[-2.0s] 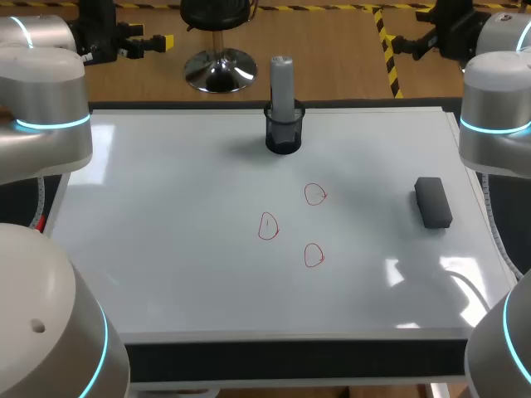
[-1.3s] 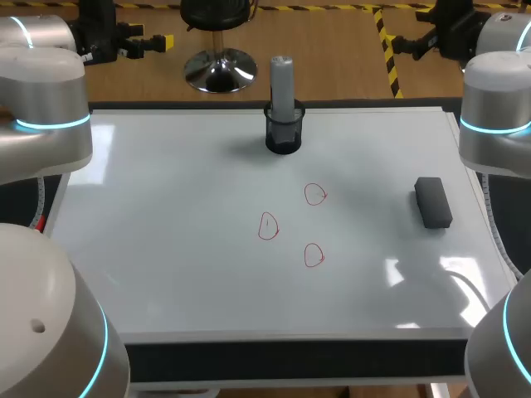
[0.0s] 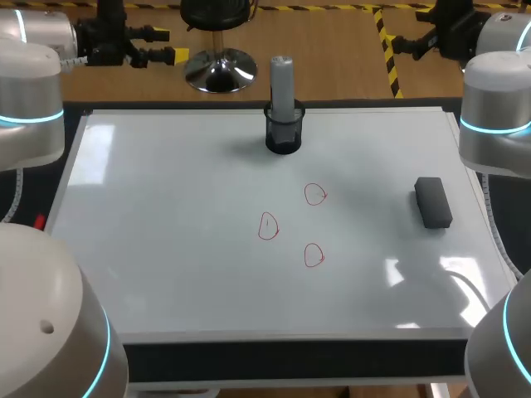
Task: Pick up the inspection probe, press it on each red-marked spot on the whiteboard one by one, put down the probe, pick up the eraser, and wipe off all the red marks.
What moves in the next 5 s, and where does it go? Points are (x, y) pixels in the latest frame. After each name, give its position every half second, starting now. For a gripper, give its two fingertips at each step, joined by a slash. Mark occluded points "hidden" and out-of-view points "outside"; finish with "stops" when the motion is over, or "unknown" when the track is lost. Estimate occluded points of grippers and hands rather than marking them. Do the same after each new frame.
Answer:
robot's left gripper: (170, 35)/(187, 50) (185, 48)/(195, 64) (201, 60)/(208, 75) (214, 67)/(217, 83) (228, 71)/(228, 86) (245, 74)/(242, 89) (255, 77)/(251, 91) (268, 76)/(262, 91) (278, 77)/(272, 91) (287, 77)/(280, 91) (289, 81)/(281, 97)

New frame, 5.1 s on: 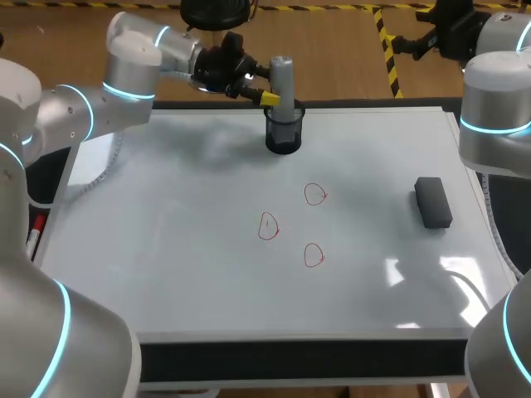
grey inspection probe: (283, 100) (283, 100) (281, 102) (279, 101) (276, 99) (275, 96) (274, 87) (273, 78) (272, 68) (271, 60) (270, 53)
robot's left gripper: (289, 82)/(280, 97) (294, 83)/(284, 99) (293, 88)/(287, 98) (289, 86)/(282, 98) (288, 86)/(281, 99) (286, 83)/(280, 97) (285, 71)/(282, 87) (286, 63)/(284, 80) (282, 50)/(277, 68) (282, 40)/(276, 57) (283, 36)/(276, 52)

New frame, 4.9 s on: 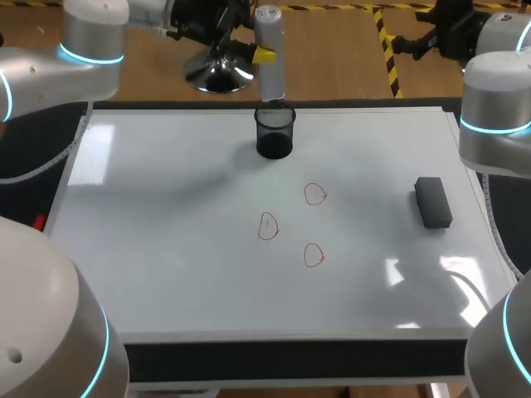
grey inspection probe: (270, 54) (269, 50) (269, 50) (269, 52) (268, 57) (261, 79) (256, 104) (260, 131) (262, 154) (265, 170) (268, 181)
robot's left gripper: (283, 36)/(276, 53) (282, 33)/(274, 49) (282, 33)/(274, 50) (283, 34)/(275, 51) (282, 41)/(272, 58) (277, 65)/(267, 84) (270, 86)/(261, 105) (274, 114)/(266, 134) (278, 138)/(269, 157) (280, 155)/(271, 175) (283, 167)/(274, 187)

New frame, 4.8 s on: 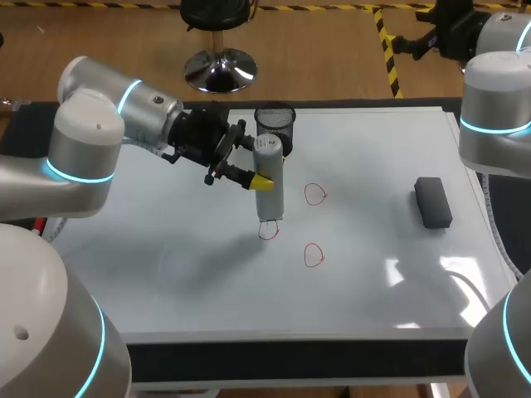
grey inspection probe: (269, 177) (266, 185) (263, 193) stops
robot's left gripper: (284, 162)/(275, 182) (281, 174)/(272, 194) (277, 178)/(268, 197) (279, 179)/(270, 199) stops
robot's right gripper: (385, 37)/(412, 16) (385, 37)/(412, 16) (385, 37)/(412, 16) (385, 37)/(412, 16) (385, 37)/(412, 16) (385, 37)/(412, 16) (385, 37)/(412, 16) (385, 37)/(412, 16) (384, 37)/(409, 13) (408, 44)/(431, 22) (421, 41)/(438, 23)

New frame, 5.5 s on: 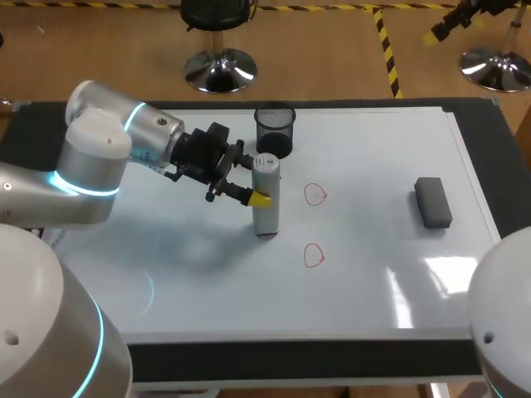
robot's right gripper: (423, 42)/(442, 25) (430, 68)/(456, 56) (434, 82)/(467, 70) (438, 92)/(476, 82) (438, 92)/(476, 82) (440, 94)/(480, 88) (448, 109)/(493, 108) (445, 122)/(491, 122) (443, 138)/(487, 141) (438, 157)/(482, 160) (433, 179)/(476, 181)

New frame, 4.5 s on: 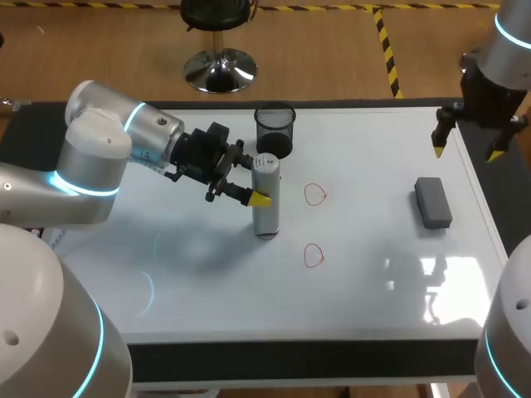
dark grey whiteboard eraser: (433, 202) (433, 202) (433, 202) (433, 202) (433, 202) (432, 203) (432, 204) (432, 204) (439, 196) (447, 187) (450, 185)
robot's right gripper: (438, 157)/(482, 160) (433, 179)/(476, 181) (421, 192)/(462, 193) (411, 203)/(451, 203) (409, 204)/(448, 205) (412, 206)/(444, 207) (418, 208)/(439, 208) (418, 209)/(439, 209) (426, 198)/(447, 200) (434, 189)/(456, 190) (436, 189)/(459, 190)

